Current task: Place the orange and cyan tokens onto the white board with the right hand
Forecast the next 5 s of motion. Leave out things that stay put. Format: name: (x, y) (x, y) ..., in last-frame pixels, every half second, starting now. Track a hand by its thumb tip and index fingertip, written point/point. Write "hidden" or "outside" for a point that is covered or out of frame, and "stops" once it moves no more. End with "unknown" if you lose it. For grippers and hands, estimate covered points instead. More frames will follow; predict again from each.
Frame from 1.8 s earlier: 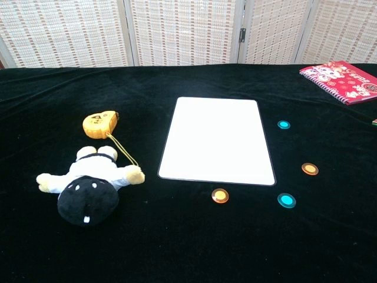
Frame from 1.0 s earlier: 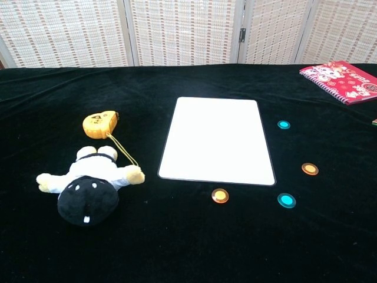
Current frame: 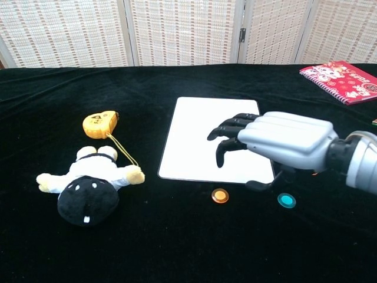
orange token: (220, 196) (220, 196) (221, 196) (221, 195) (220, 190) (214, 166) (207, 160) stops
right robot hand: (247, 185)/(220, 166) (238, 196)/(216, 182) (231, 203)/(211, 192) (227, 203)/(209, 191) (226, 197)/(211, 187) (219, 175)/(205, 165) (213, 163)/(192, 146) (263, 147)/(245, 129) (325, 162)/(305, 144) (321, 175)/(305, 162) (318, 177)/(304, 164)

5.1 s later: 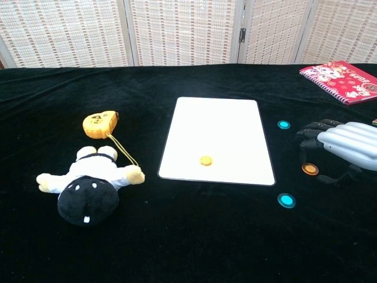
orange token: (310, 169) (309, 168) (286, 153) (249, 154) (236, 159) (230, 162) stops
right robot hand: (317, 177)/(303, 165) (315, 175)/(303, 164) (292, 159)/(278, 149) (254, 160)/(239, 146) (242, 162)/(221, 141) (263, 143)/(244, 122) (290, 128)/(276, 111) (292, 127)/(282, 113) (286, 130)/(278, 119) (286, 129)/(279, 121) (288, 126)/(281, 119)

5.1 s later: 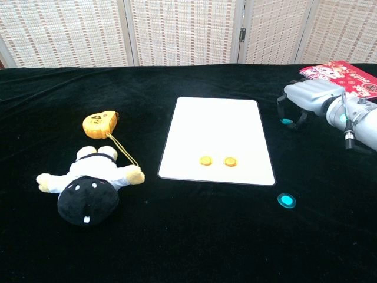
cyan token: (286, 121) (279, 115) (227, 121) (212, 123) (207, 133) stops
cyan token: (287, 200) (287, 200) (287, 200) (287, 200) (287, 200) (287, 200) (287, 200) (287, 200) (287, 200) (287, 200) (282, 180)
right robot hand: (288, 126)/(282, 119) (282, 120)/(274, 113) (230, 126)/(221, 117) (214, 128)/(207, 120) (213, 128)/(190, 97) (260, 140)/(242, 122) (293, 182)/(271, 168) (299, 209)/(277, 195) (296, 209)/(275, 196) (295, 209)/(277, 197) (288, 188)/(273, 177)

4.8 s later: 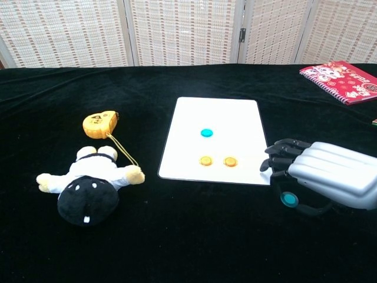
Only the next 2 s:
cyan token: (289, 199) (272, 152) (250, 129) (235, 127) (229, 132)
right robot hand: (296, 207)/(280, 195) (276, 160)/(263, 149) (254, 137)/(243, 127) (239, 134)/(229, 126) (231, 136)/(217, 122)

